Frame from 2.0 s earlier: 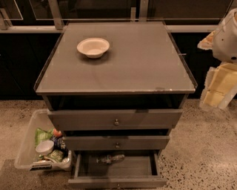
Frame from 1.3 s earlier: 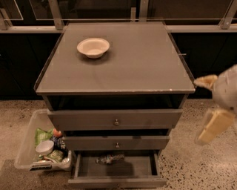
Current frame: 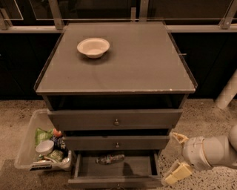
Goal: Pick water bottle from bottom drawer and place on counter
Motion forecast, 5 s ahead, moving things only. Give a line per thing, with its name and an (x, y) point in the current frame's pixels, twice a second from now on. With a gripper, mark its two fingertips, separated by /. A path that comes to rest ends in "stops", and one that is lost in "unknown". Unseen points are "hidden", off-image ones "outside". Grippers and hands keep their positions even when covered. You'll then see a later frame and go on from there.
robot gripper: (172, 134)/(164, 183) (163, 144)/(156, 186) (155, 154)/(147, 189) (150, 157)/(142, 189) (151, 157)/(141, 189) (146, 161)/(135, 189) (140, 162)/(129, 188) (140, 161)/(128, 187) (136, 158)/(124, 185) (133, 156)/(121, 184) (133, 156)/(120, 183)

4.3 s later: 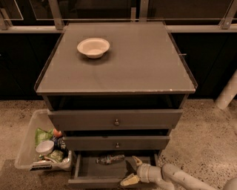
robot gripper: (133, 156)/(121, 184) (133, 156)/(120, 183) (133, 155)/(120, 181) (134, 153)/(120, 178) (134, 150)/(119, 174) (131, 150)/(116, 174) (128, 150)/(113, 172) (125, 150)/(110, 171) (124, 150)/(108, 170) (120, 149)/(106, 170) (119, 149)/(106, 169)

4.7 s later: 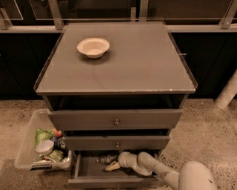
clear plastic water bottle: (111, 159) (110, 159) (110, 159) (110, 159) (109, 159) (108, 160) (107, 160) (112, 160) (119, 160) (126, 160) (132, 160)
robot gripper: (119, 149)/(106, 170) (119, 149)/(106, 169) (118, 149)/(106, 168) (117, 150)/(106, 167) (114, 151)/(106, 166) (111, 152)/(106, 164) (110, 153)/(106, 164) (114, 153)/(110, 164) (122, 155)/(118, 163) (129, 154)/(125, 163) (134, 155)/(130, 164)

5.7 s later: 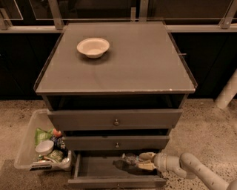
clear plastic water bottle: (137, 160) (140, 160) (142, 160) (146, 155) (149, 151) (153, 142) (157, 133) (169, 115) (175, 104) (177, 92) (174, 75)
robot gripper: (140, 156)/(137, 165) (143, 156)/(141, 166) (145, 156)/(143, 166) (149, 150)/(146, 162) (153, 145)/(149, 158) (158, 136)/(154, 150) (163, 127)/(158, 141) (174, 108)/(170, 124) (180, 96)/(175, 113) (182, 83)/(178, 101) (178, 66)/(176, 83)

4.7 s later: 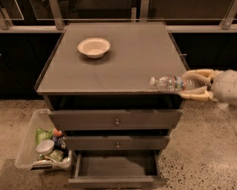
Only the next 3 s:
clear plastic water bottle: (178, 85) (172, 70) (160, 64) (147, 61) (142, 60) (144, 57) (149, 52)
robot gripper: (182, 76)/(179, 94) (175, 61)/(174, 78) (164, 54)/(164, 70) (150, 52)/(150, 67) (145, 50)/(146, 65) (146, 46)/(146, 67) (148, 36)/(149, 72)

